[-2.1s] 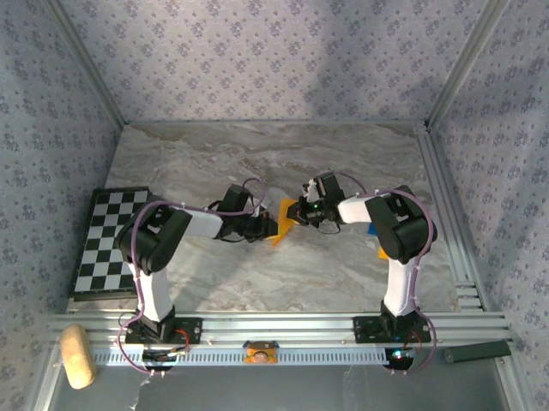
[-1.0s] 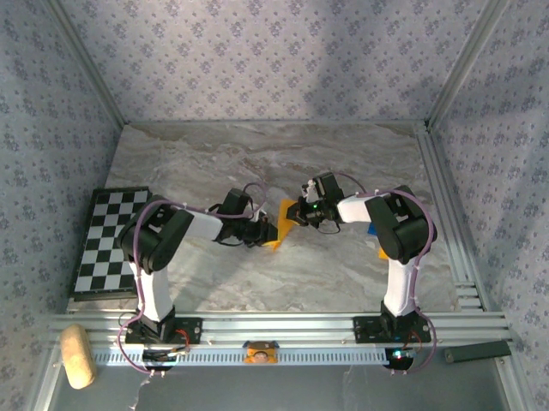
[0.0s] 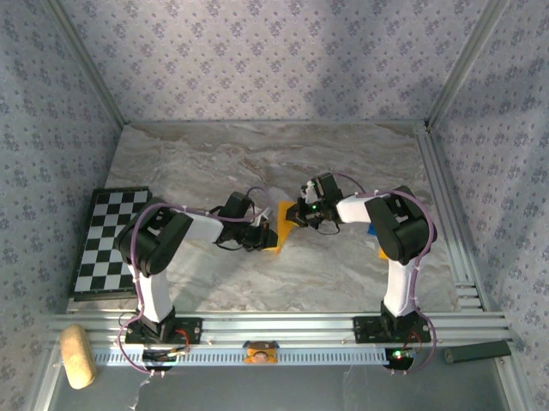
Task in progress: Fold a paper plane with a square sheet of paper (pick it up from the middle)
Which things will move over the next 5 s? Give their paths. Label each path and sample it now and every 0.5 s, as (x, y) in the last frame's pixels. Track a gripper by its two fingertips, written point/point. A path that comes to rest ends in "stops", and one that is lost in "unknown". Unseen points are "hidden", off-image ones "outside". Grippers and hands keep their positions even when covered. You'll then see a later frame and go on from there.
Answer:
robot's left gripper: (280, 247)/(280, 247) (280, 249)/(280, 249) (279, 251)/(279, 251) (279, 253)/(279, 253) (278, 254)/(280, 254) (267, 255)/(271, 254) (288, 230)/(288, 230) (291, 235)/(291, 235) (288, 246)/(288, 246) (284, 251)/(284, 251) (278, 264)/(278, 264)

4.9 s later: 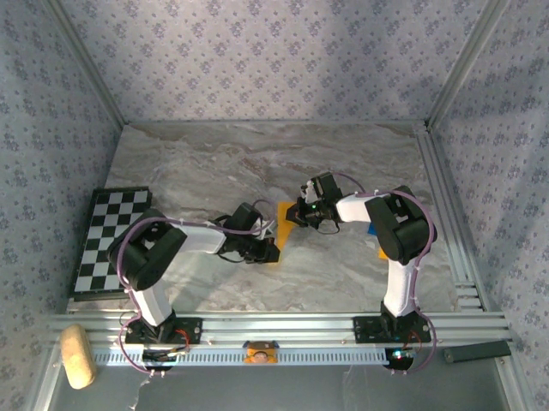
robot's left gripper: (280, 262)/(280, 262) (282, 242)/(282, 242) (287, 233)/(287, 233) (286, 238)/(286, 238) (283, 243)/(283, 243) (282, 244)/(282, 244) (282, 244)/(282, 244) (282, 244)/(282, 244) (282, 244)/(282, 244) (282, 243)/(282, 243) (285, 231)/(286, 231)
robot's right gripper: (286, 220)/(286, 220) (286, 220)/(286, 220) (286, 220)/(286, 220) (286, 219)/(286, 220) (302, 209)/(302, 209) (286, 224)/(286, 224) (296, 216)/(296, 216) (309, 201)/(309, 201) (290, 210)/(290, 210) (294, 219)/(295, 219) (294, 219)/(295, 219)

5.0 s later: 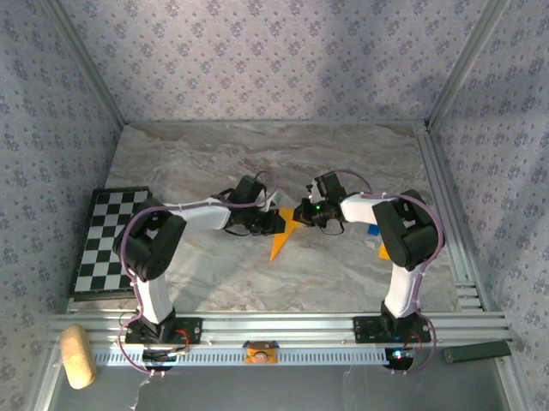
robot's left gripper: (285, 232)/(286, 231) (290, 232)/(292, 231) (288, 239)/(290, 239) (277, 253)/(279, 253) (269, 265)/(270, 265) (261, 228)/(264, 228) (267, 234)/(271, 233) (272, 232)/(276, 231) (276, 233)/(281, 232) (279, 233)/(284, 231) (279, 239)/(284, 238)
robot's right gripper: (294, 219)/(295, 219) (294, 219)/(295, 219) (294, 219)/(294, 219) (294, 219)/(294, 220) (294, 219)/(294, 220) (297, 214)/(298, 215) (305, 226)/(306, 227) (304, 228)/(305, 228) (301, 234)/(302, 235) stops

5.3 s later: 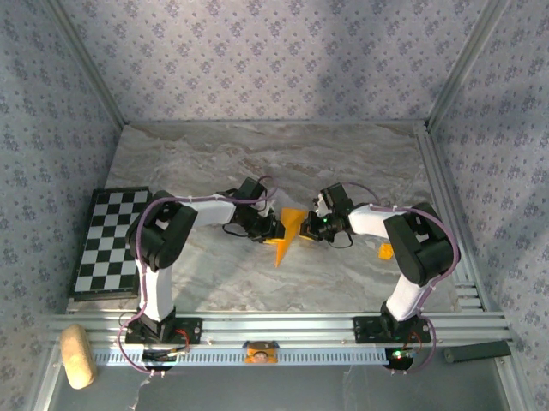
orange folded paper plane: (288, 230) (289, 230) (280, 227) stops
robot's left gripper: (280, 241)/(285, 239) (285, 241)/(286, 241) (278, 233)/(278, 233) (271, 232)/(271, 232) (271, 232)/(271, 232) (269, 231)/(273, 232) (267, 228)/(274, 229) (266, 227)/(274, 229) (266, 228)/(274, 230) (267, 231)/(274, 232) (268, 235)/(273, 236)
robot's right gripper: (300, 234)/(300, 234) (299, 234)/(300, 234) (300, 226)/(301, 226) (288, 216)/(293, 219) (281, 214)/(285, 217) (284, 217)/(284, 217) stops

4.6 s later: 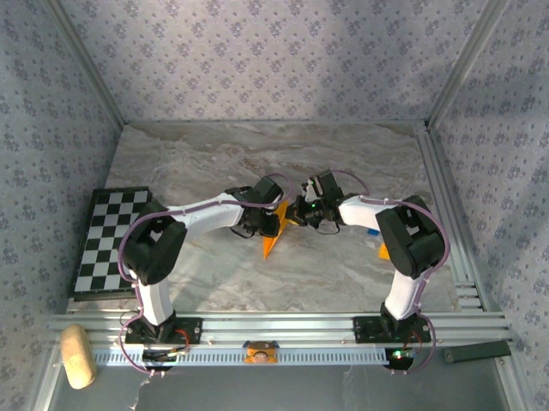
orange folded paper plane: (275, 227) (275, 227) (275, 227) (271, 222) (268, 217) stops
robot's left gripper: (268, 231)/(274, 232) (268, 235)/(273, 236) (269, 236)/(273, 237) (266, 227)/(269, 228) (261, 226)/(264, 226) (260, 228)/(264, 228) (259, 228)/(267, 228) stops
robot's right gripper: (285, 217)/(285, 218) (285, 217)/(285, 218) (285, 219)/(286, 219) (292, 214)/(296, 217) (307, 214)/(313, 217) (308, 215)/(313, 218) (308, 215)/(313, 219) (310, 216)/(315, 220) stops

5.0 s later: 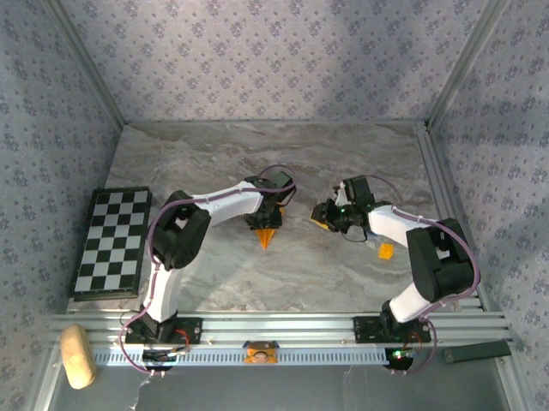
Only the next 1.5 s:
robot's left gripper: (259, 227)/(269, 226) (257, 213)/(270, 212) (185, 191)/(214, 186) (148, 206)/(175, 201)
robot's right gripper: (311, 217)/(317, 221) (318, 210)/(324, 214) (354, 177)/(385, 182) (355, 199)/(384, 197)

